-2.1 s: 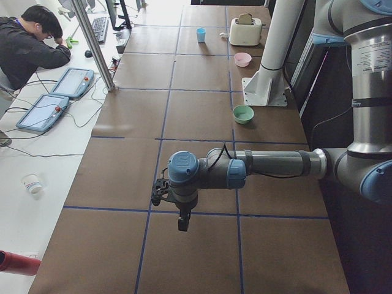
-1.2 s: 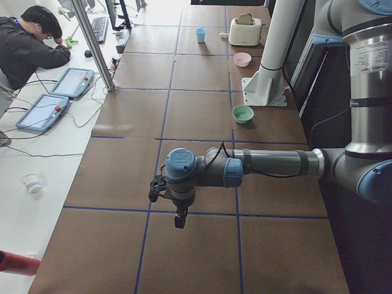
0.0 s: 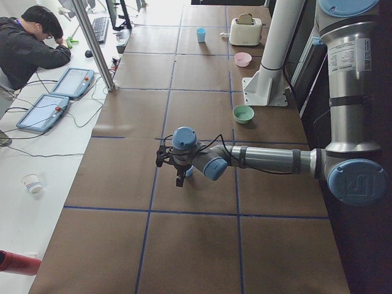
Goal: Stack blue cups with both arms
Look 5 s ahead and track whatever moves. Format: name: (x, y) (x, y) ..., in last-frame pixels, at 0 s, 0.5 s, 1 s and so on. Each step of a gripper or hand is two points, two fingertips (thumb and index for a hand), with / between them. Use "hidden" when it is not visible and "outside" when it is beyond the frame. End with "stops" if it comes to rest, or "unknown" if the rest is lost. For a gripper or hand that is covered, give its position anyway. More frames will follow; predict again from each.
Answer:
light blue cup: (186, 168) (186, 168) (186, 168) (186, 167) (187, 165) hidden (183, 89) (186, 87) (190, 84) stops
robot's left gripper: (181, 183)/(184, 165) (184, 182)/(185, 165) (186, 183)/(187, 167) (187, 176)/(187, 174) (186, 160)/(186, 159) (174, 124)/(174, 123) (184, 96)/(184, 95) (191, 87)/(191, 86) (192, 89)/(191, 88) (193, 90)/(191, 82) (188, 92)/(188, 82)

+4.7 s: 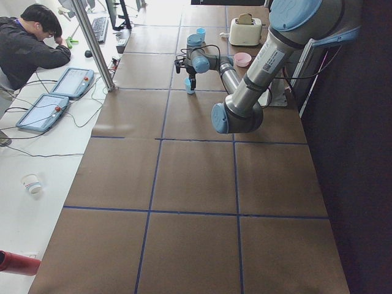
light blue cup: (201, 35) (201, 35) (201, 35) (201, 35) (201, 35) (201, 35) (201, 35) (201, 35) (198, 35) (195, 35) (192, 44)
robot's left gripper: (192, 89)/(190, 79) (185, 100)/(186, 89) (165, 139)/(173, 125) (160, 199)/(169, 180) (174, 218)/(179, 196) (174, 218)/(179, 195) (173, 216)/(179, 193) (173, 216)/(179, 193) (174, 216)/(179, 194) (175, 218)/(180, 195) (177, 218)/(181, 196)
robot's right gripper: (202, 4)/outside (202, 4)/outside (199, 4)/outside (198, 7)/(196, 2) (194, 14)/(194, 10) (197, 25)/(197, 20) (201, 31)/(200, 26) (201, 34)/(200, 30) (200, 33)/(200, 33) (193, 34)/(193, 34) (186, 42)/(186, 42)

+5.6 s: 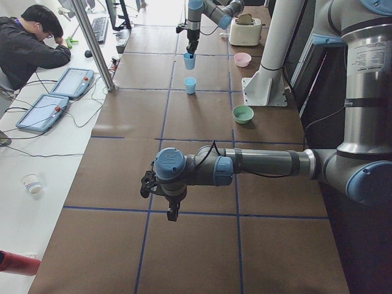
light blue cup: (189, 61) (195, 72) (194, 76) (193, 80) (191, 83) stops
robot's left gripper: (176, 216)/(181, 193) (177, 215)/(181, 193) (177, 216)/(181, 193) (177, 216)/(181, 193) (177, 216)/(181, 193) (179, 219)/(183, 196) (183, 220)/(186, 197) (184, 219)/(187, 196) (189, 220)/(193, 197) stops
robot's right gripper: (194, 64)/(194, 63) (197, 71)/(197, 71) (194, 73)/(194, 73) (193, 73)/(193, 73) (190, 74)/(194, 68) (179, 57)/(183, 50) (176, 28)/(176, 22) (189, 8)/(188, 4) (201, 6)/(200, 1) stops

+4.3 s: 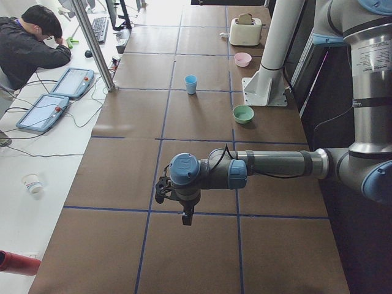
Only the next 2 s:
person's hand: (55, 38)/(53, 35) (55, 38)/(53, 35) (54, 38)/(53, 35) (51, 32)/(51, 28) (49, 27)/(50, 23)

